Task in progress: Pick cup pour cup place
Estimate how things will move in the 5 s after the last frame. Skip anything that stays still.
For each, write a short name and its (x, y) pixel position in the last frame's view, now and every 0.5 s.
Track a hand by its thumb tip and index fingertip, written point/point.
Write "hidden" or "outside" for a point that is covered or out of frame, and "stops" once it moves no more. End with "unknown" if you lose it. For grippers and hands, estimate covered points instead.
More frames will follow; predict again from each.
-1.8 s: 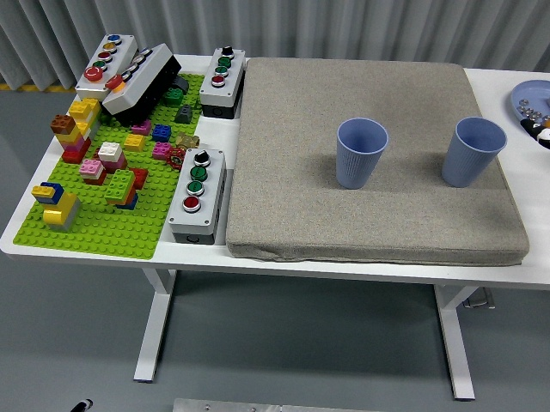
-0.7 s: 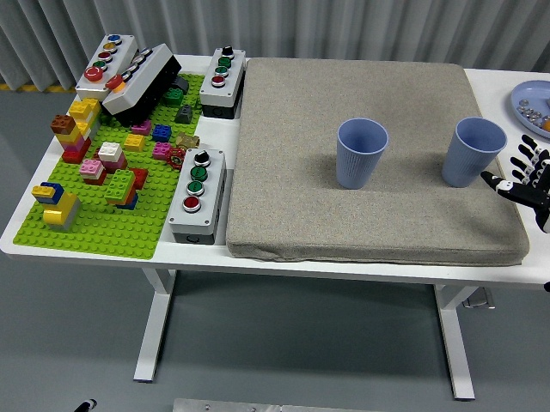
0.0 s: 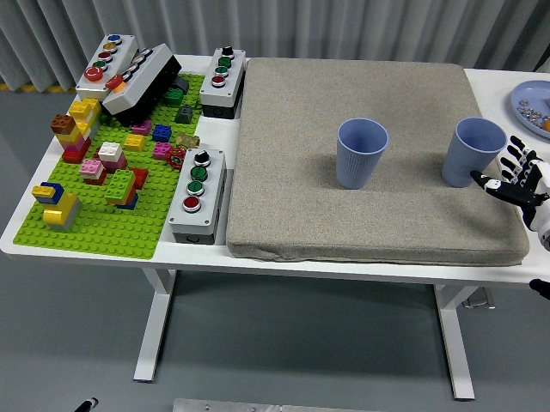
blue plastic cup: (473, 152) (473, 152) (473, 152) (473, 152) (473, 152) (472, 151) (470, 151) (466, 136) (447, 119) (426, 111) (419, 108)
right robot hand: (472, 173)/(512, 137) (467, 170)/(506, 135) (462, 168)/(501, 134) (458, 163)/(497, 133) (452, 159)/(491, 130) (449, 154)/(485, 127) (448, 151)/(482, 126) (443, 139)/(478, 111) (422, 132)/(456, 94) (402, 131)/(432, 86) (398, 133)/(421, 82)

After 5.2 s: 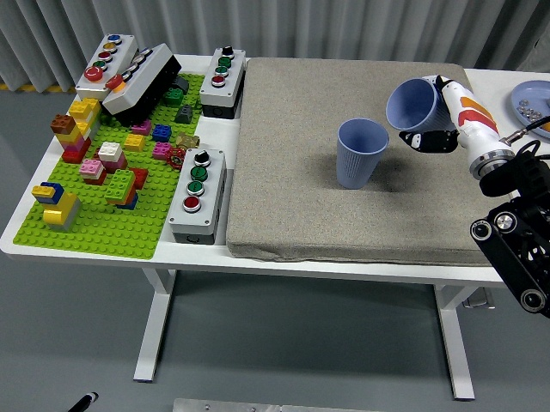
blue plastic cup: (419, 107) (418, 106) (408, 108) (406, 107) (406, 106) (407, 104) (409, 107) (410, 107) (407, 108) (403, 110) (400, 112)
right robot hand: (400, 135)/(419, 81) (400, 135)/(413, 79) (390, 137)/(400, 81) (389, 137)/(396, 80) (391, 136)/(394, 79) (392, 133)/(393, 77) (395, 135)/(394, 79) (397, 135)/(393, 80) (395, 135)/(391, 80) (392, 138)/(386, 83) (390, 139)/(382, 84)

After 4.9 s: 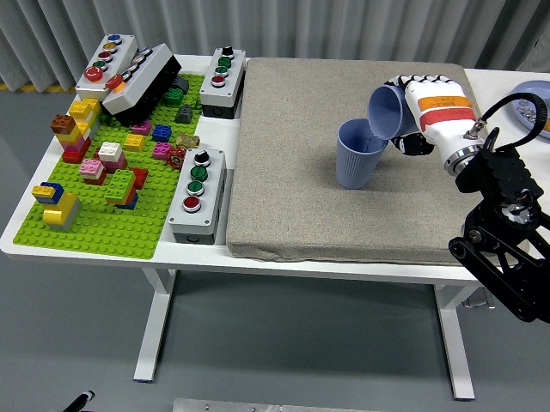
blue plastic cup: (400, 112) (397, 113) (396, 112) (398, 107) (398, 104) (398, 103) (400, 100) (407, 91) (423, 69) (480, 78) (483, 98)
right robot hand: (391, 139)/(383, 84) (388, 140)/(379, 86) (388, 139)/(378, 84) (390, 134)/(380, 79) (392, 132)/(380, 77) (393, 130)/(380, 75) (395, 128)/(382, 73) (397, 120)/(393, 62) (401, 100)/(418, 39) (452, 85)/(493, 47) (466, 94)/(509, 76)

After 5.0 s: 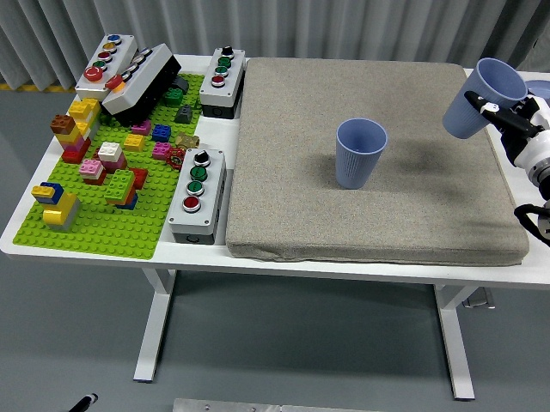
blue plastic cup: (483, 98) (485, 117) (481, 149) (477, 150) (474, 157) (474, 156) (474, 156) (474, 156) (471, 158) stops
right robot hand: (466, 94)/(509, 76) (465, 114)/(504, 94) (460, 146)/(498, 126) (454, 150)/(491, 125) (450, 159)/(486, 131) (450, 160)/(486, 131) (452, 158)/(488, 129) (453, 166)/(492, 134) (457, 179)/(496, 142) (469, 191)/(506, 152) (483, 202)/(520, 163)
left robot hand: (95, 395)/(90, 410) (96, 397)/(92, 410) (98, 395)/(94, 410) (98, 396)/(94, 410) (99, 397)/(95, 410) (98, 398)/(94, 410) (98, 399)/(94, 410) (97, 398)/(92, 410) (96, 400)/(91, 410) (94, 404)/(90, 410) (92, 406)/(88, 410)

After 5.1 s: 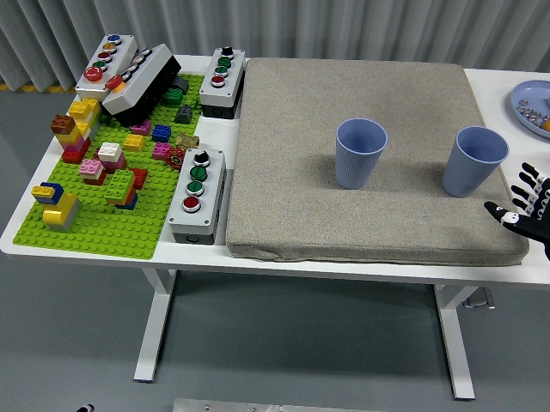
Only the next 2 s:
robot's right hand: (511, 183) outside outside outside outside

